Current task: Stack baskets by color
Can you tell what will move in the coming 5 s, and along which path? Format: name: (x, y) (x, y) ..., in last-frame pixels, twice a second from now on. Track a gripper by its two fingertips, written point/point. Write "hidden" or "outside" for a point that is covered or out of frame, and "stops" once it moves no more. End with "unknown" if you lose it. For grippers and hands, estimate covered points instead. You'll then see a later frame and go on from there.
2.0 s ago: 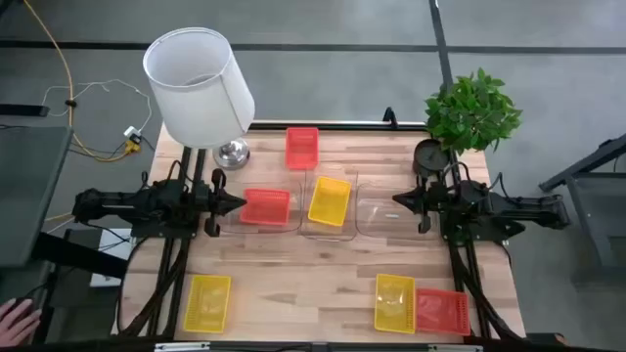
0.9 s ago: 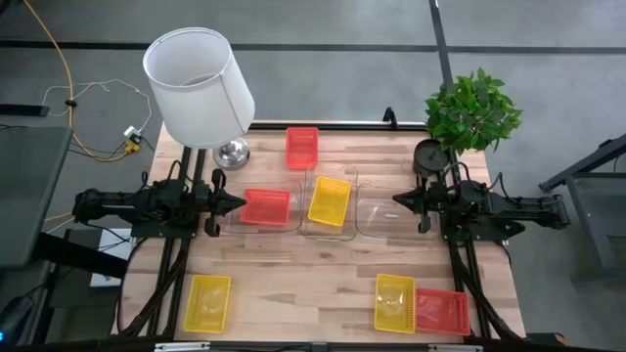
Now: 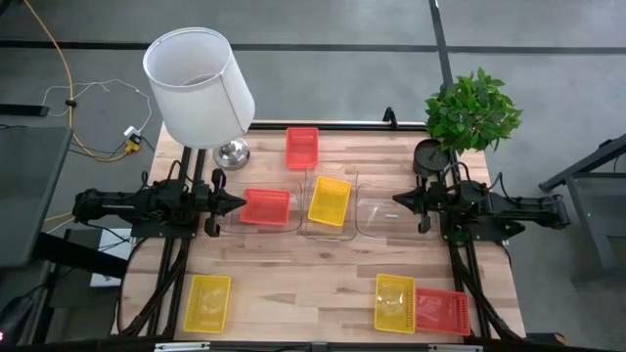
robot's right gripper: (392, 197)/(392, 197) (392, 197)/(392, 197) (392, 197)/(392, 197) (404, 181)/(404, 181) (367, 183)/(368, 172) (334, 203)/(335, 187) (327, 220)/(329, 205) (328, 229)/(329, 214) (329, 228)/(330, 217) (333, 227)/(333, 219) (336, 227)/(336, 220)

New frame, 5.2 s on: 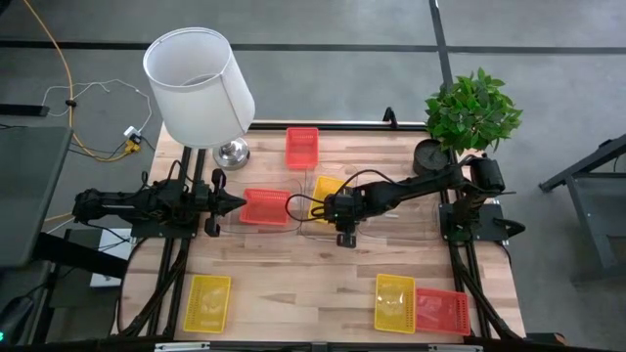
yellow plastic basket: (330, 200) (324, 205) (319, 210) (334, 225) (368, 265) (397, 291) (399, 296) stops
robot's right gripper: (336, 225)/(337, 221) (333, 225)/(333, 225) (330, 219)/(330, 219) (346, 228)/(346, 228) (390, 289)/(390, 289) (415, 313)/(415, 313) (413, 315)/(413, 315) (411, 315)/(411, 315) (411, 314)/(411, 314) (411, 314)/(412, 307) (393, 316)/(394, 307)

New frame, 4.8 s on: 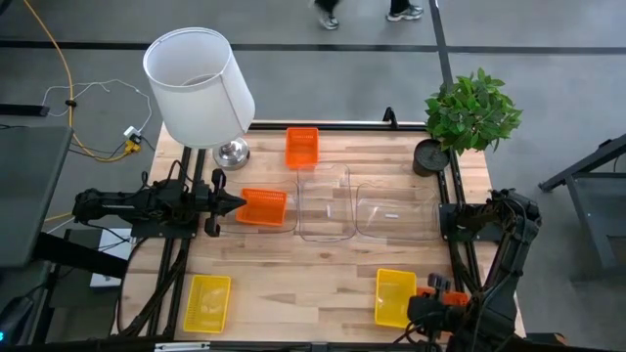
yellow plastic basket: (207, 303) (207, 303) (207, 303) (207, 303) (207, 303) (207, 303) (207, 303) (207, 303) (207, 303) (227, 292) (251, 279)
robot's left gripper: (246, 202)/(246, 202) (246, 202)/(246, 202) (246, 202)/(246, 202) (246, 200)/(246, 200) (241, 200)/(239, 205) (258, 232)/(250, 251) (236, 270)/(232, 287) (218, 270)/(215, 286) (217, 269)/(214, 284) (209, 280)/(209, 281) (234, 265)/(234, 265)
robot's right gripper: (408, 317)/(410, 308) (372, 277)/(375, 269) (375, 269)/(377, 261) (352, 246)/(352, 238) (339, 223)/(339, 215) (339, 229)/(339, 221) (341, 239)/(340, 230) (343, 244)/(341, 235) (343, 244)/(341, 236) (343, 244)/(341, 236) (345, 249)/(343, 241)

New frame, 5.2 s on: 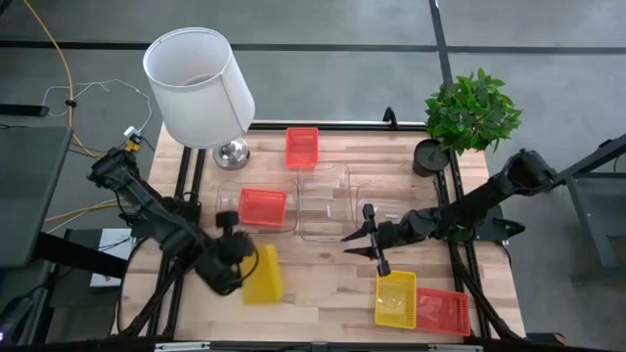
yellow plastic basket: (260, 274) (299, 211) (312, 198) (318, 197) (324, 197) (324, 197) (331, 191) (348, 204) (378, 246) (393, 282) (393, 308)
robot's left gripper: (254, 244)/(254, 244) (285, 182)/(285, 182) (299, 181)/(299, 181) (307, 180)/(307, 180) (310, 180)/(310, 180) (316, 186)/(320, 196) (306, 193)/(311, 209) (293, 219)/(296, 235) (287, 221)/(292, 236) stops
robot's right gripper: (344, 251)/(342, 242) (323, 230)/(328, 217) (324, 201)/(336, 186) (329, 190)/(339, 180) (333, 187)/(334, 186) (336, 184)/(336, 184) (343, 177)/(343, 177) (358, 184)/(358, 184) (393, 219)/(393, 219) (415, 271)/(415, 271) (408, 294)/(408, 294)

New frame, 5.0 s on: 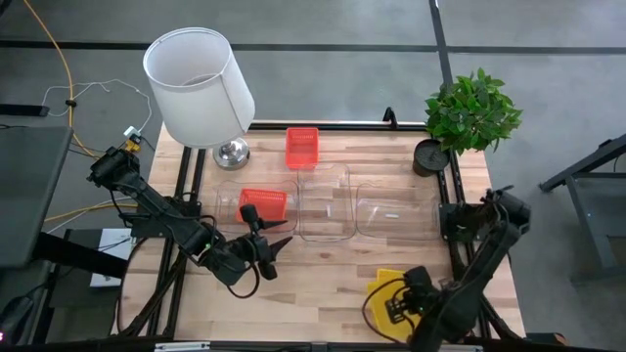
yellow plastic basket: (396, 297) (396, 297) (396, 297) (392, 296) (385, 293) (386, 292) (387, 292) (386, 292) (383, 292) stops
yellow plastic basket: (393, 308) (394, 301) (396, 298) (392, 296) (385, 293) (386, 292) (387, 292) (386, 292) (383, 292) stops
yellow plastic basket: (395, 299) (395, 299) (395, 299) (392, 297) (385, 294) (386, 293) (387, 293) (386, 293) (383, 293) stops
robot's left gripper: (288, 221)/(292, 235) (288, 220)/(292, 234) (289, 221)/(293, 236) (289, 223)/(293, 237) (289, 223)/(293, 237) (289, 223)/(293, 237) (289, 223)/(293, 237) (291, 227)/(294, 241) (290, 227)/(294, 242) (282, 230)/(284, 246) (283, 229)/(280, 245)
robot's right gripper: (408, 294)/(408, 294) (416, 287)/(416, 287) (416, 284)/(416, 284) (409, 281)/(409, 281) (403, 282)/(403, 282) (403, 288)/(413, 283) (422, 299)/(426, 296) (418, 295)/(418, 294) (409, 300)/(409, 300) (415, 287)/(415, 287) (372, 267)/(372, 267)

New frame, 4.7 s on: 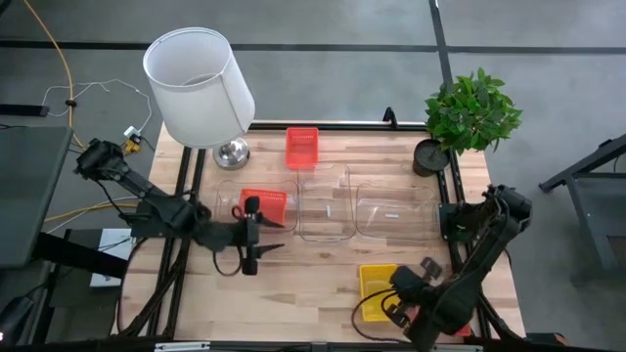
robot's left gripper: (285, 227)/(285, 243) (278, 229)/(276, 244) (277, 214)/(278, 229) (260, 191)/(262, 204) (263, 205)/(264, 217) (264, 212)/(264, 224) (269, 217)/(268, 229) (269, 211)/(268, 224) (269, 218)/(268, 230) stops
robot's right gripper: (397, 282)/(397, 282) (350, 255)/(350, 255) (337, 248)/(337, 248) (356, 238)/(356, 238) stops

